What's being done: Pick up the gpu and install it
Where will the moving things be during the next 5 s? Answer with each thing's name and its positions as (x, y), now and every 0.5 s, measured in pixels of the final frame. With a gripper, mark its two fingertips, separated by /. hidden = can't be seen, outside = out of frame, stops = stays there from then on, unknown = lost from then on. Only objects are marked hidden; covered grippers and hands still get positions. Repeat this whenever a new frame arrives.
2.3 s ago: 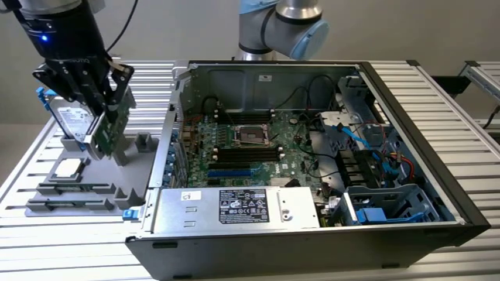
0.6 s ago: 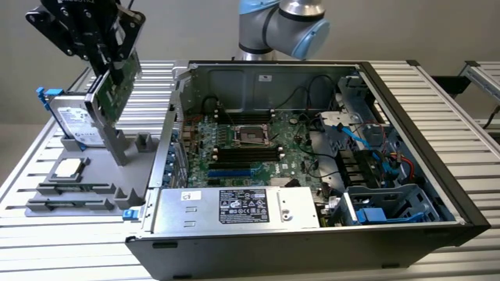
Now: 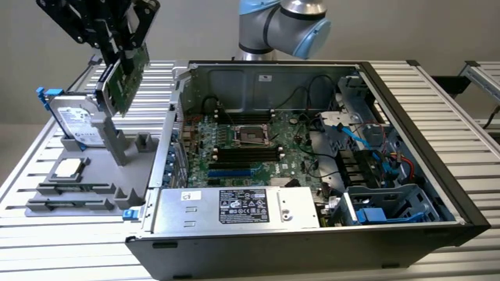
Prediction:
graphics card: (123, 77) (137, 71) (147, 68) (156, 68) (165, 68) (173, 69) (183, 70) (192, 71) (202, 71) (210, 72) (219, 72)
gripper: (131, 69)/(119, 68) (144, 60)/(131, 59) (156, 59)/(144, 58) (164, 59)/(151, 58) (172, 58)/(159, 58) (183, 58)/(170, 58) (193, 58)/(180, 58) (201, 58)/(189, 58) (209, 59)/(196, 58) (216, 61)/(204, 60) (223, 64)/(211, 63)

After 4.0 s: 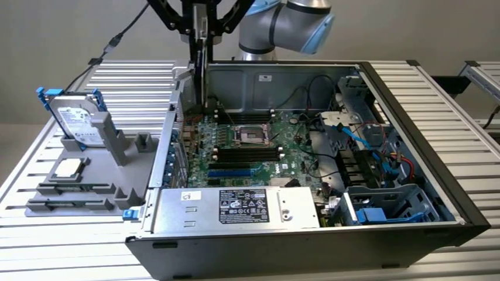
graphics card: (202, 71) (210, 72) (219, 72) (228, 72) (233, 73) (237, 73) (241, 73) (245, 73) stops
gripper: (209, 59)/(196, 58) (216, 61)/(204, 60) (223, 64)/(211, 63) (232, 63)/(221, 63) (237, 62)/(226, 62) (238, 63)/(227, 62) (241, 64)/(230, 64) (248, 69)/(238, 69) stops

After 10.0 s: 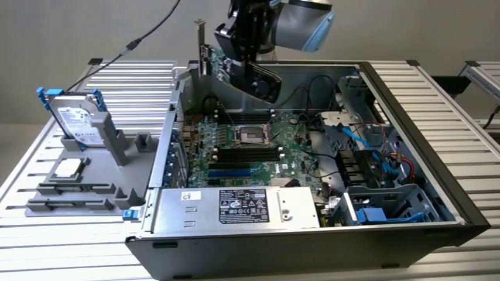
graphics card: (241, 74) (240, 75) (239, 75) (238, 76) (237, 76) (237, 77) (237, 79) (236, 80) (236, 81) (236, 84) (236, 86)

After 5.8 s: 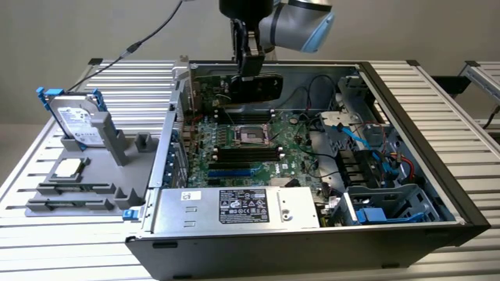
graphics card: (236, 91) (236, 93) (236, 96) (236, 98) (236, 100) (236, 102) (235, 104) (235, 107) (234, 111) (234, 115) (233, 119)
gripper: (243, 84)/(245, 89) (243, 86)/(245, 92) (243, 90)/(245, 96) (243, 92)/(245, 97) (243, 94)/(245, 100) (243, 97)/(244, 103) (243, 98)/(244, 104) (242, 102)/(243, 108) (242, 105)/(242, 112) (241, 109)/(242, 116) (241, 114)/(241, 121)

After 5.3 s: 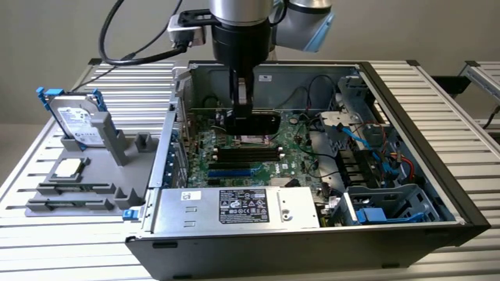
graphics card: (233, 122) (232, 126) (231, 130) (231, 133) (230, 137) (230, 140) (230, 143) (230, 146) (230, 148) stops
gripper: (240, 117)/(241, 124) (240, 122)/(240, 129) (239, 126)/(240, 133) (239, 129)/(239, 136) (239, 132)/(239, 139) (239, 135)/(239, 142) (238, 138)/(239, 145) (238, 141)/(238, 148) (237, 143)/(237, 150) stops

